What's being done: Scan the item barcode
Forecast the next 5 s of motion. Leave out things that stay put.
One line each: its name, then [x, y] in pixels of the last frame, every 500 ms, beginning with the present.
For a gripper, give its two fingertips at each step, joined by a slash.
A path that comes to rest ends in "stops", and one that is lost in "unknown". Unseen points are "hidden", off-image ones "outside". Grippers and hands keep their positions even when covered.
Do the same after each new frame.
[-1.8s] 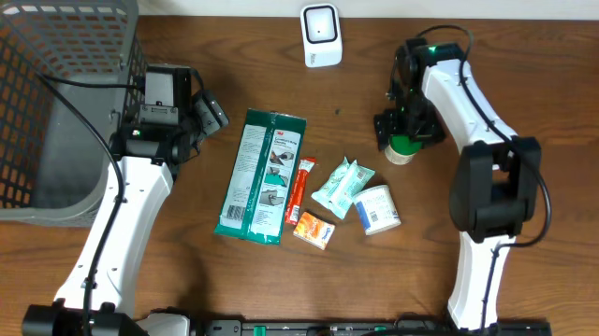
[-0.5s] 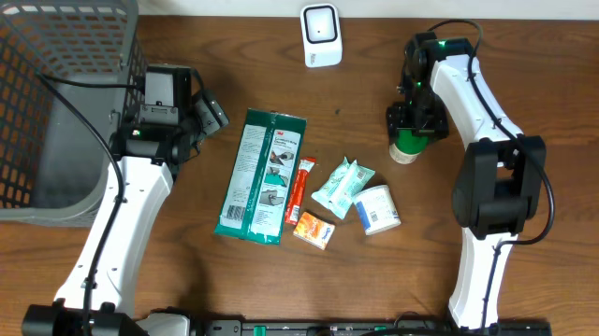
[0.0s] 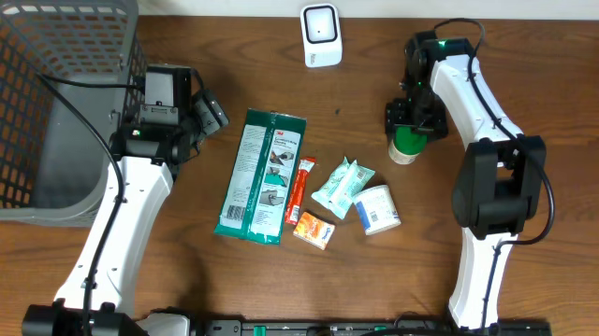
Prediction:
small jar with green lid: [407, 145] [407, 146] [405, 146] [402, 124] hidden hidden hidden hidden hidden hidden [490, 63]
robot's right gripper: [389, 138]/[424, 141] [389, 140]/[424, 142] [391, 145]/[416, 145] [388, 133]/[414, 133] [388, 38]/[419, 38] outside outside outside outside outside/[342, 1] [440, 24]/[461, 38]

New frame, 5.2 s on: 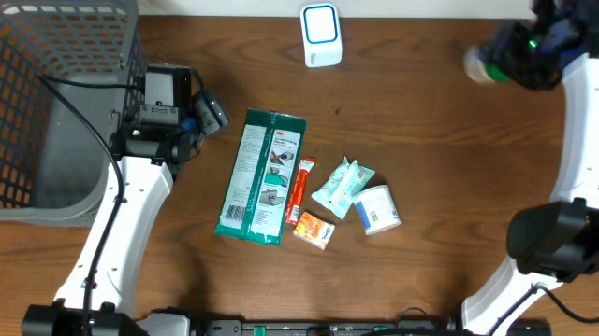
small jar with green lid: [490, 63] [504, 99] [519, 134] [534, 170] stops
white tub with blue label: [376, 209] [376, 209] [376, 209] [376, 209] [376, 209] [376, 209] [376, 209] [376, 209] [376, 209] [379, 205] [385, 196]
robot's right gripper: [490, 63]/[514, 78] [519, 143]/[541, 159] [511, 151]/[546, 179] [530, 129]/[570, 159] [457, 104]/[491, 121] [353, 142]/[396, 136] [336, 193]/[377, 174] [347, 198]/[389, 181] [349, 208]/[390, 192] [353, 208]/[392, 193] [365, 204]/[397, 193]

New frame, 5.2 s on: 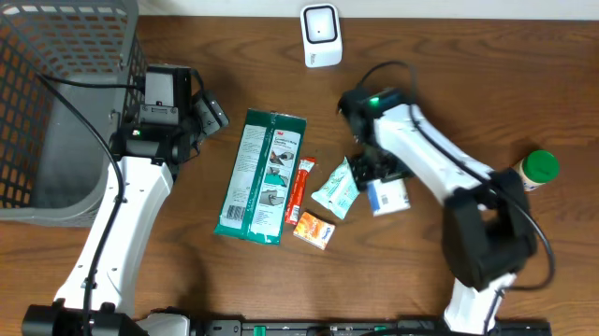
white tub with blue label: [387, 192] [428, 140] [418, 127] [418, 141] [414, 141] [413, 149] [414, 149] [415, 149] [416, 150] [416, 147] [405, 136]
robot's right gripper: [369, 188]/[402, 179] [427, 107]/[465, 112] [405, 115]/[439, 118] [403, 134]/[436, 136] [400, 133]/[432, 135] [394, 130]/[437, 130] [413, 98]/[464, 92] [414, 113]/[467, 106] [393, 140]/[436, 135] [398, 151]/[441, 146] [383, 147]/[425, 144]

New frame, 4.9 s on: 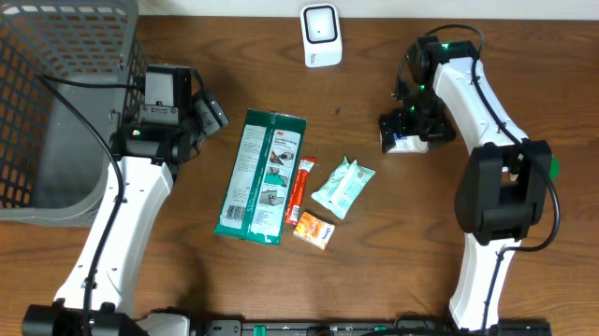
white tub with blue label: [405, 136] [402, 135] [399, 134] [397, 133] [397, 132] [398, 132] [388, 156] [392, 160] [383, 166] [376, 173] [376, 173]
robot's right gripper: [385, 150]/[427, 147] [375, 131]/[417, 126] [393, 110]/[433, 122] [389, 114]/[428, 131] [398, 109]/[416, 100] [405, 111]/[406, 110] [390, 130]/[411, 120] [381, 147]/[403, 141] [373, 160]/[395, 154] [363, 168]/[387, 160] [359, 170]/[387, 160]

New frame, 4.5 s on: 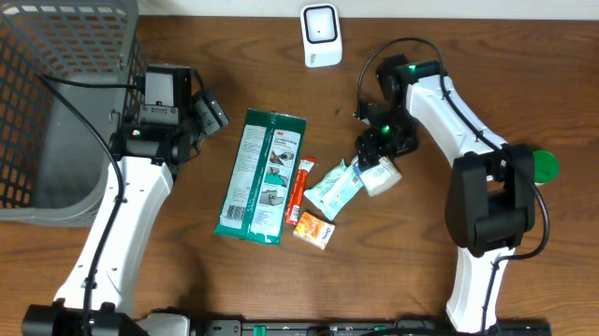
white tub with blue label: [376, 173] [376, 173] [375, 173] [376, 173] [381, 167] [380, 87] [376, 11] [345, 13] [314, 14] [316, 15] [318, 17]
robot's right gripper: [363, 168]/[387, 160] [359, 170]/[387, 160] [358, 169]/[385, 161] [358, 170]/[385, 162] [363, 162]/[389, 154] [362, 76]/[394, 70] outside outside/[348, 7] outside/[330, 18] [316, 2]/[323, 28] outside/[321, 25]

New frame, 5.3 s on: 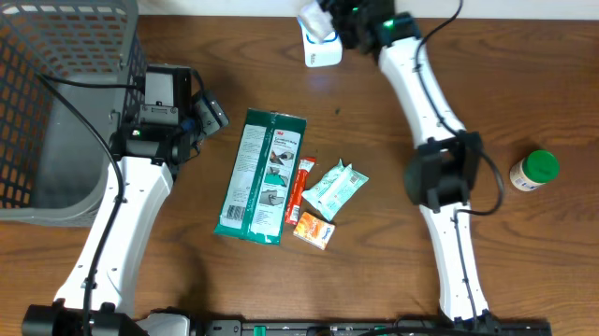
white tub with blue label: [319, 18] [432, 63] [476, 140] [471, 142] [474, 145] [483, 150] [499, 158] stops
robot's left gripper: [178, 128]/[213, 107] [178, 128]/[213, 107] [178, 128]/[213, 107] [178, 128]/[213, 107] [178, 128]/[213, 107] [178, 128]/[213, 107] [178, 128]/[213, 107] [178, 128]/[213, 107] [178, 128]/[213, 107] [178, 126]/[213, 105] [272, 160]/[273, 160]
robot's right gripper: [328, 1]/[343, 24] [442, 48]/[471, 61] [464, 134]/[492, 141] [462, 111]/[506, 122] [433, 115]/[451, 120] [449, 129]/[468, 136] [461, 141]/[484, 147] [462, 140]/[486, 147] [429, 114]/[462, 132] [368, 128]/[383, 126] [357, 150]/[369, 147]

